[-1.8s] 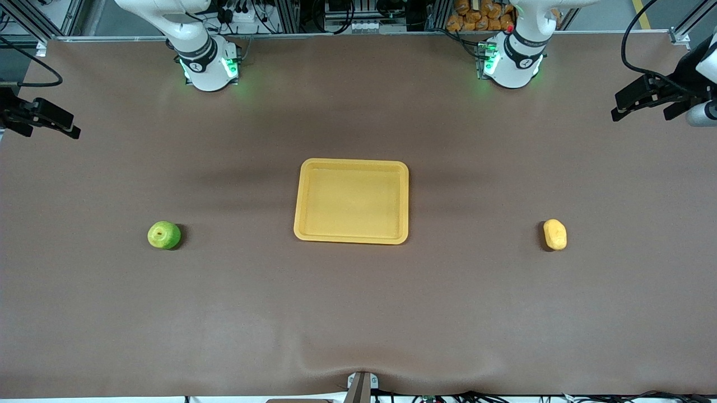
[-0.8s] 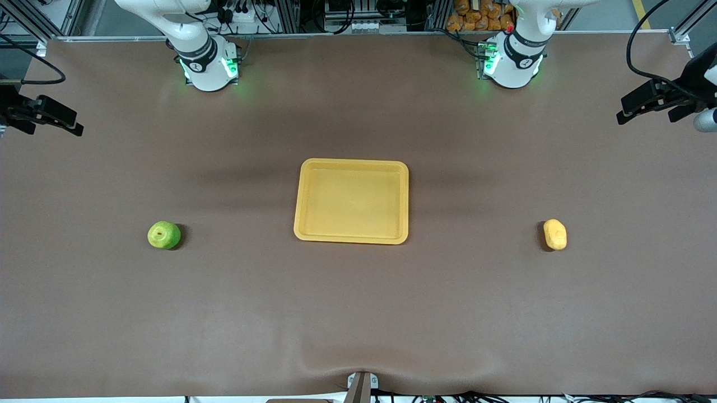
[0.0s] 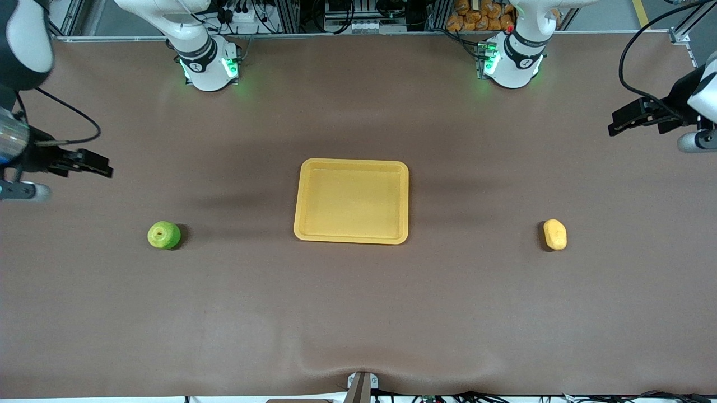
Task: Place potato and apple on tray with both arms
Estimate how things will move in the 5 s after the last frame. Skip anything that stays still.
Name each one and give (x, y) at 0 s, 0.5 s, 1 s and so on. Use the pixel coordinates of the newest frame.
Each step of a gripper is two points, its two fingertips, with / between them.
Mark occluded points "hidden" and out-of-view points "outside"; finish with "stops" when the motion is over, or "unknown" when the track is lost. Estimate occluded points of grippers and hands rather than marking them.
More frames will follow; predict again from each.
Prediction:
green apple: (164, 235) (164, 235) (164, 235) (164, 235) (164, 235) (164, 235) (162, 239) (171, 240) (216, 232) (279, 218) (308, 205)
robot's left gripper: (615, 136)/(662, 133) (613, 153)/(657, 149) (600, 182)/(638, 177) (601, 205)/(635, 197) (595, 220)/(628, 212) (582, 225)/(613, 219) (568, 227)/(599, 222) (561, 236)/(590, 230) (553, 239)/(581, 233) (548, 239)/(576, 234) (550, 238)/(566, 236)
robot's right gripper: (69, 173)/(110, 173) (104, 196)/(143, 194) (101, 215)/(137, 211) (122, 224)/(154, 219) (137, 233)/(167, 229) (148, 238)/(176, 235) (151, 239)/(176, 237) (150, 247)/(176, 241) (205, 242)/(231, 232) (274, 221)/(300, 214) (296, 207)/(321, 203)

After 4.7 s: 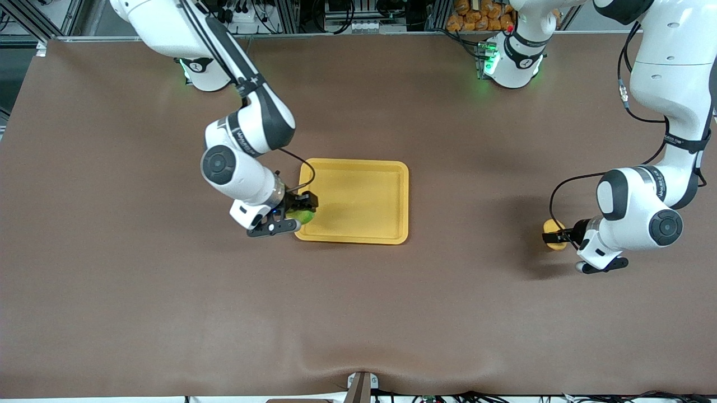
green apple: (299, 212) (313, 201) stops
yellow potato: (555, 234) (556, 235) (556, 236) (542, 235) (491, 226) (436, 207) hidden hidden hidden hidden hidden
robot's left gripper: (548, 239)/(575, 234) (550, 239)/(567, 236) (552, 241)/(569, 239) (537, 241)/(554, 240) (487, 232)/(505, 229) (430, 215)/(448, 210) (396, 202)/(414, 199) (388, 209)/(406, 207) stops
robot's right gripper: (287, 214)/(313, 209) (300, 201)/(325, 197) (299, 198)/(324, 194) (296, 199)/(324, 195) (240, 211)/(270, 207) (156, 192)/(188, 189) (79, 151)/(118, 151) (48, 141)/(89, 144) (40, 142)/(83, 145) (48, 140)/(92, 142) (34, 138)/(80, 141)

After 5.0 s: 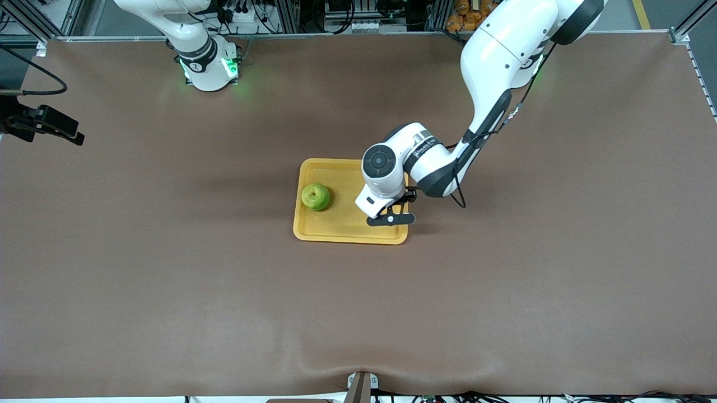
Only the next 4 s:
robot's left gripper: (384, 205)/(405, 204) (387, 208)/(416, 203) (421, 206)/(457, 197) (500, 195)/(541, 183) (582, 172)/(631, 163) (607, 156)/(656, 148) (608, 150)/(658, 143) (611, 130)/(661, 122) (606, 127)/(655, 122)

